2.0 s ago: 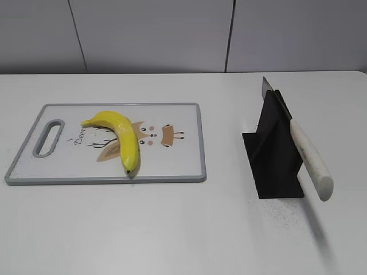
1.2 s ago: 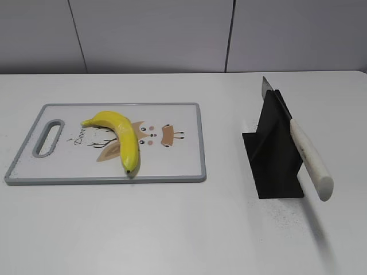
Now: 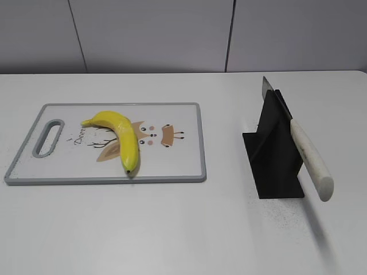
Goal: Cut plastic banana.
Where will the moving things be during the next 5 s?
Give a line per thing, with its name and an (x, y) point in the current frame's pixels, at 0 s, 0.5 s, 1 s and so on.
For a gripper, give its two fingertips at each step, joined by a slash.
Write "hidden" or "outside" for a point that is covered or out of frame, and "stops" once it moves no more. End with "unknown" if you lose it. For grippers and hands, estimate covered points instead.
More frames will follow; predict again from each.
kitchen knife with white handle: (296, 136) (296, 136) (296, 136) (297, 136) (300, 135) (307, 115) (304, 62) (270, 40) (216, 37) (171, 41) (156, 52)
robot's left gripper: outside outside outside outside outside outside outside outside outside outside/(11, 33) (67, 37)/(68, 69)
robot's right gripper: outside outside (307, 157)/(352, 154) (291, 179)/(330, 174) (304, 182)/(316, 181) (318, 163)/(332, 163) (333, 109)/(347, 108) (321, 62)/(332, 57) (270, 50)/(275, 43) (233, 56)/(233, 49) (206, 78)/(205, 71)

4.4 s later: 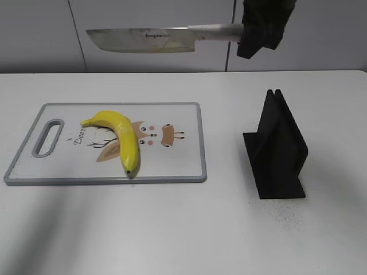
kitchen knife with white handle: (175, 38) (161, 49) (146, 59) (136, 77) (142, 115) (142, 117) (140, 103) (137, 77) (145, 63) (183, 32) (239, 8)
robot's left gripper: outside (60, 25)/(62, 59) (78, 56)/(79, 84) (80, 75)/(80, 76) (98, 113)/(98, 114) (103, 131)/(103, 132) (96, 112)/(96, 114) (82, 81)/(82, 83) (71, 45)/(87, 74) outside outside
robot's right gripper: (244, 53)/(245, 46) (212, 71)/(212, 65) (193, 83)/(192, 77) (195, 82)/(194, 75) (195, 118)/(195, 112) (196, 134)/(196, 128) (197, 114)/(197, 108) (196, 85)/(197, 78) (200, 83)/(201, 77) (222, 45)/(228, 40) (259, 35)/(269, 32)

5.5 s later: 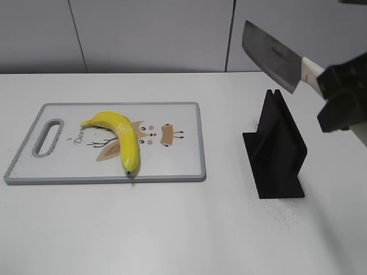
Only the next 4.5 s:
kitchen knife with white handle: (305, 78) (330, 108) (319, 118) (313, 117) (306, 132) (300, 144) stops
robot's right gripper: (321, 112)/(335, 112) (358, 168)/outside (332, 159)/(345, 159) (319, 156)/(331, 156) (312, 169)/(324, 169) (297, 170)/(332, 172) (312, 94)/(359, 81) outside outside outside

